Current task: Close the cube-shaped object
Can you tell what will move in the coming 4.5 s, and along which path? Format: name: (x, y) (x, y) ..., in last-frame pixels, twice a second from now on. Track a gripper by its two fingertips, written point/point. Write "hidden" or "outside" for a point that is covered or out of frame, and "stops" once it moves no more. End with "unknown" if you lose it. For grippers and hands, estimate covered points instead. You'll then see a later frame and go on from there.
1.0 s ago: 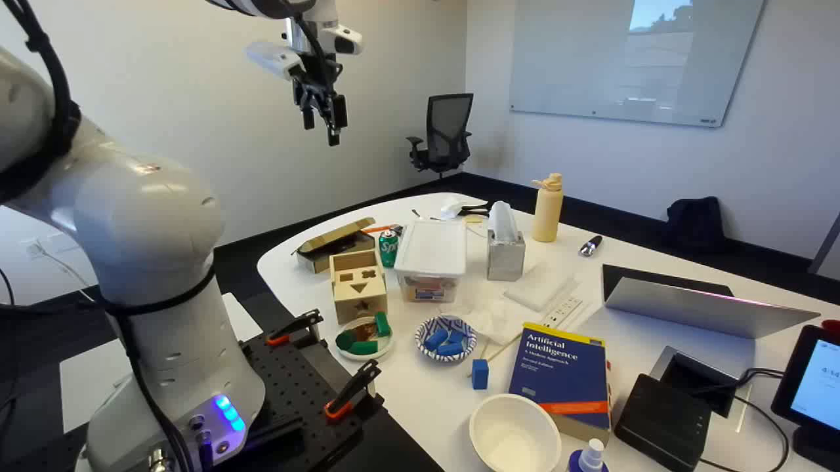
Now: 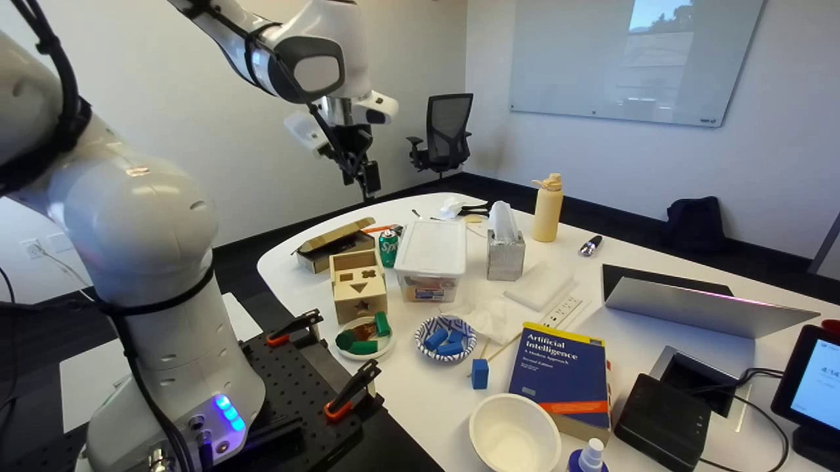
gripper: (370, 203)/(350, 184) (392, 253)/(375, 234) (394, 306)/(377, 286) (383, 333)/(367, 311) (373, 329)/(357, 307) (370, 319)/(355, 297) (364, 314)/(348, 293) (360, 308)/(344, 287) (365, 294)/(349, 274) (364, 246)/(347, 229)

